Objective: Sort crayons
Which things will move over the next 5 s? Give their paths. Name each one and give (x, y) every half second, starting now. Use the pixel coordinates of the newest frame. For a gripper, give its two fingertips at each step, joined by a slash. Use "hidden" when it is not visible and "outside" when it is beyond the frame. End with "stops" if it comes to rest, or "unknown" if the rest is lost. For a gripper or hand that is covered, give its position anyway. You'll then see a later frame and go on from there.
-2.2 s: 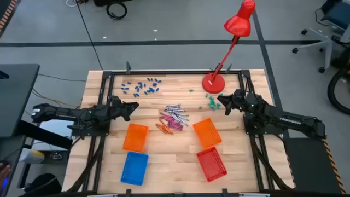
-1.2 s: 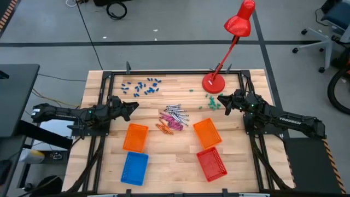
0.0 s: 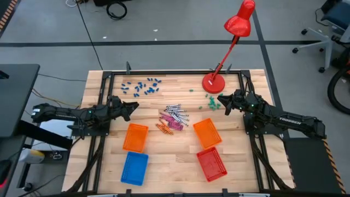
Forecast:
robot's left gripper: (138, 103)/(139, 105) (138, 103)/(139, 105) (138, 103)/(139, 105) (138, 103)/(139, 105) (138, 103)/(139, 105) (138, 103)/(139, 105) (134, 95)/(136, 97) (130, 88)/(132, 90) (132, 93)/(134, 97) (140, 95)/(142, 100) (141, 95)/(143, 100)
robot's right gripper: (217, 97)/(218, 96) (217, 97)/(218, 96) (217, 97)/(218, 96) (217, 97)/(218, 96) (217, 97)/(218, 96) (217, 97)/(218, 96) (217, 97)/(218, 96) (217, 97)/(218, 96) (221, 88)/(221, 86) (215, 91)/(215, 90) (188, 102)/(189, 100)

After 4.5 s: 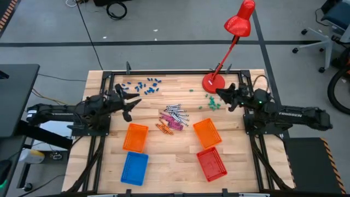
robot's right gripper: (215, 91)/(215, 90) (188, 102)/(189, 100) (181, 109)/(181, 107) (184, 116)/(185, 112) (182, 118)/(183, 114) (183, 117)/(183, 114) (183, 117)/(183, 114) (184, 114)/(185, 110) (184, 114)/(185, 110) (183, 117)/(183, 112) (183, 118)/(183, 115)

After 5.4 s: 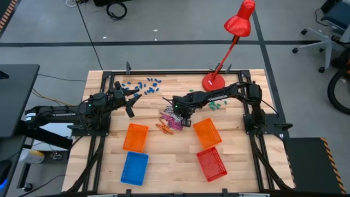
robot's right gripper: (183, 116)/(183, 116) (184, 114)/(184, 113) (189, 119)/(189, 119) (194, 124)/(195, 123) (205, 132)/(205, 131) (204, 137)/(207, 133) (188, 122)/(190, 119) (184, 119)/(186, 115) (184, 120)/(185, 116) stops

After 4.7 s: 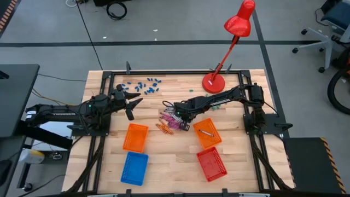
robot's right gripper: (185, 118)/(185, 118) (187, 117)/(187, 116) (193, 120)/(193, 119) (201, 126)/(201, 125) (206, 130)/(207, 129) (206, 132)/(207, 130) (195, 125)/(196, 123) (182, 125)/(183, 122) (182, 123)/(184, 119) (183, 125)/(185, 121) (184, 124)/(184, 123)

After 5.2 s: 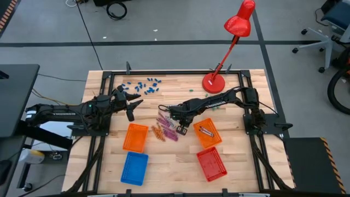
purple crayon: (171, 137) (166, 148) (163, 155) (161, 160) (159, 164) (160, 163) hidden hidden hidden hidden hidden
purple crayon: (171, 135) (166, 145) stops
purple crayon: (171, 134) (166, 141) stops
robot's left gripper: (141, 96)/(143, 100) (141, 96)/(143, 100) (141, 96)/(143, 100) (144, 107)/(145, 112) (152, 134)/(150, 140) (159, 154)/(158, 160) (164, 158)/(163, 164) (163, 156)/(161, 161) (163, 156)/(161, 161) (163, 156)/(162, 160) (162, 157)/(162, 158)
robot's right gripper: (184, 124)/(184, 124) (185, 121)/(185, 120) (197, 122)/(197, 121) (209, 133)/(210, 132) (206, 134)/(209, 129) (199, 123)/(203, 118) (191, 119)/(195, 113) (186, 118)/(190, 112) stops

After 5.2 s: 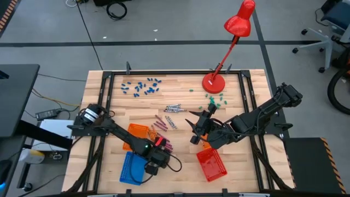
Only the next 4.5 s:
robot's left gripper: (163, 156)/(162, 158) (159, 148)/(159, 149) (147, 139)/(147, 140) (141, 134)/(141, 135) (133, 132)/(133, 134) (135, 135)/(136, 136) (135, 135)/(137, 137) (142, 129)/(144, 133) (154, 128)/(155, 132) (161, 133)/(161, 137)

